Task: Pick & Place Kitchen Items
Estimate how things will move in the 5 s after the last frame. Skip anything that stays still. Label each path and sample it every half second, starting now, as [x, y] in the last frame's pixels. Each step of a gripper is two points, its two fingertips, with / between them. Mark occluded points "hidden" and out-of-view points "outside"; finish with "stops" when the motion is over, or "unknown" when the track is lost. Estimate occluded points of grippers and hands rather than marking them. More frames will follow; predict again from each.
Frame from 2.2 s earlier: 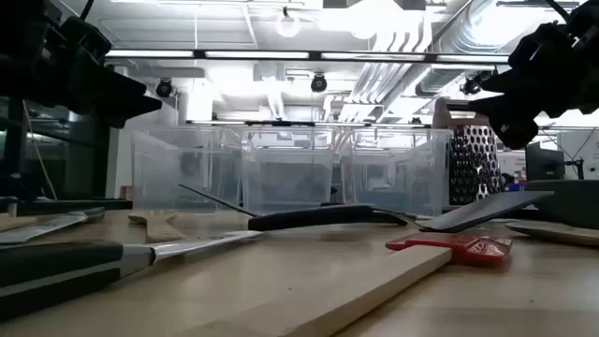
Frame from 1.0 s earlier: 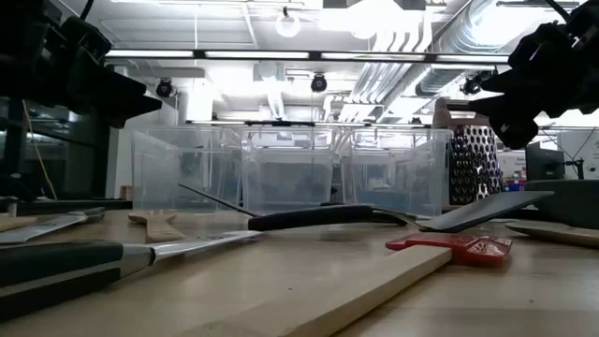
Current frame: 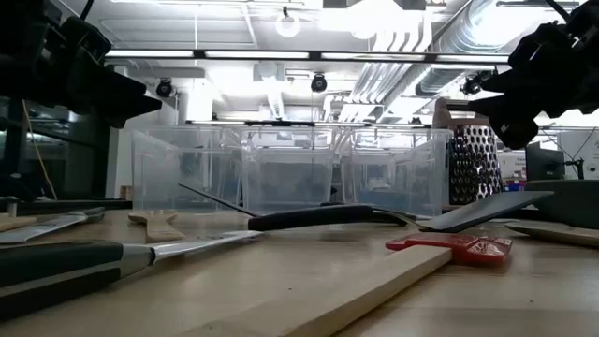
robot's right gripper: [479, 93]/[469, 110] [476, 93]/[467, 111] [468, 90]/[463, 109] [462, 124]/[459, 135] [440, 143]/[440, 146] [420, 173]/[421, 172] [411, 183]/[416, 180] [417, 183]/[426, 184] [413, 189]/[418, 187] [401, 196]/[410, 194] [406, 202]/[415, 197]

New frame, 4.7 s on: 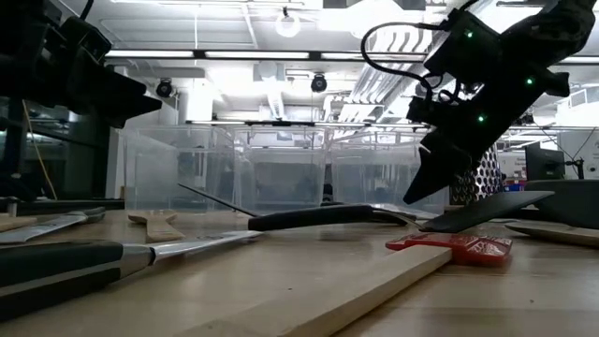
black-handled utility knife: [436, 219] [436, 219] [435, 219] [430, 217] [427, 207] [423, 198] [413, 182] [390, 154] [360, 105] [376, 66] [384, 120]
robot's right gripper: [405, 200]/[414, 196] [404, 209]/[415, 205] [398, 223]/[410, 218] [407, 229]/[413, 227] [415, 234]/[419, 234] [411, 205]/[414, 207] [395, 183]/[397, 184] [367, 148]/[368, 150] [338, 97]/[341, 101] [362, 62]/[366, 64] [373, 120]/[377, 119]

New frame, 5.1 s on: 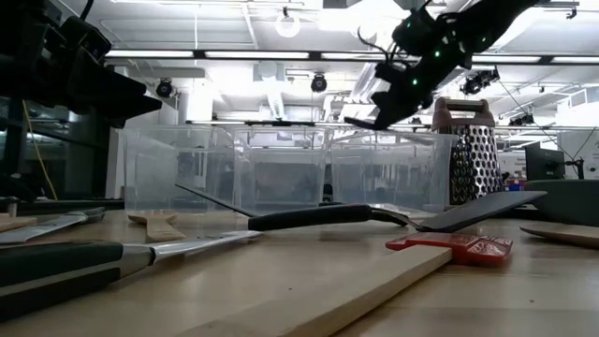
black-handled utility knife: [386, 130] [396, 139] [404, 155] [399, 193] [398, 209] stops
clear plastic bin: [388, 174] [396, 173] stops
robot's right gripper: [374, 129]/[377, 128] [378, 145]/[382, 145] [376, 154]/[381, 155] [376, 160]/[381, 159] [379, 126]/[387, 127] [432, 88]/[441, 100] [513, 85]/[535, 102] outside outside outside outside

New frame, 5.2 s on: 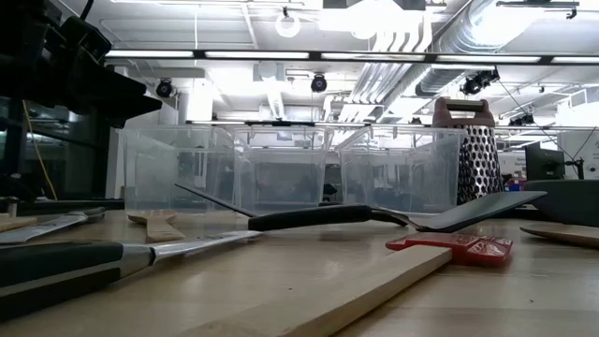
black-handled utility knife: hidden hidden hidden hidden hidden [461, 88] [390, 71] [382, 90] [402, 136] [410, 148] [404, 149]
robot's right gripper: outside outside outside outside outside [469, 97]/[476, 103] [389, 82]/[394, 86] [393, 104]/[396, 105] [410, 141]/[413, 142] [417, 151]/[420, 152] [416, 151]/[421, 152]

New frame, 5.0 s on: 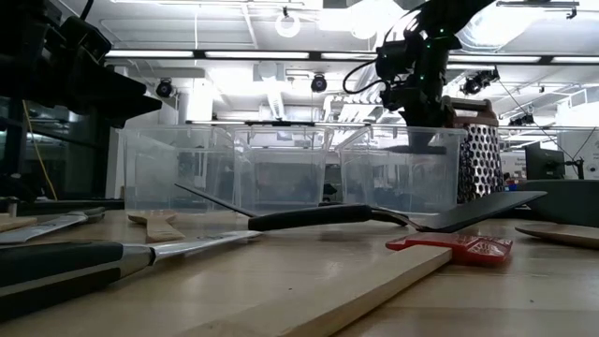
black-handled utility knife: [404, 149] [400, 148] [403, 182] [404, 202] stops
robot's right gripper: [416, 151]/[421, 152] [410, 150]/[415, 151] [406, 136]/[416, 140] [408, 101]/[418, 109] [465, 75]/[478, 87] [545, 83]/[573, 86] outside outside outside outside outside

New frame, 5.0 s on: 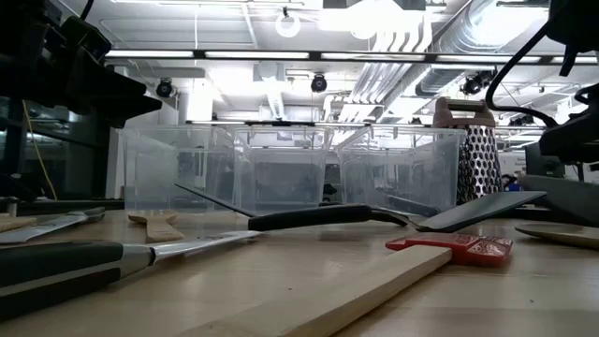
large chef's knife: [579, 200] [533, 143] [477, 73] [421, 3] [392, 4] [364, 5] [344, 7] [338, 5] [333, 3] stops
robot's left gripper: [158, 107]/[143, 93] [158, 106]/[143, 92] [160, 105]/[145, 96] [161, 97]/[147, 86] [166, 57]/[157, 26] [191, 32]/[188, 2] [248, 9]/outside [265, 34]/[277, 24] [265, 39]/[276, 30] [267, 36]/[273, 32] [268, 37]/[270, 35]
robot's right gripper: outside outside [544, 89]/[551, 97] outside outside outside [300, 8]/[302, 15] [302, 4]/[304, 10] outside/[303, 6] [302, 3]/[304, 10] [302, 7]/[304, 14]

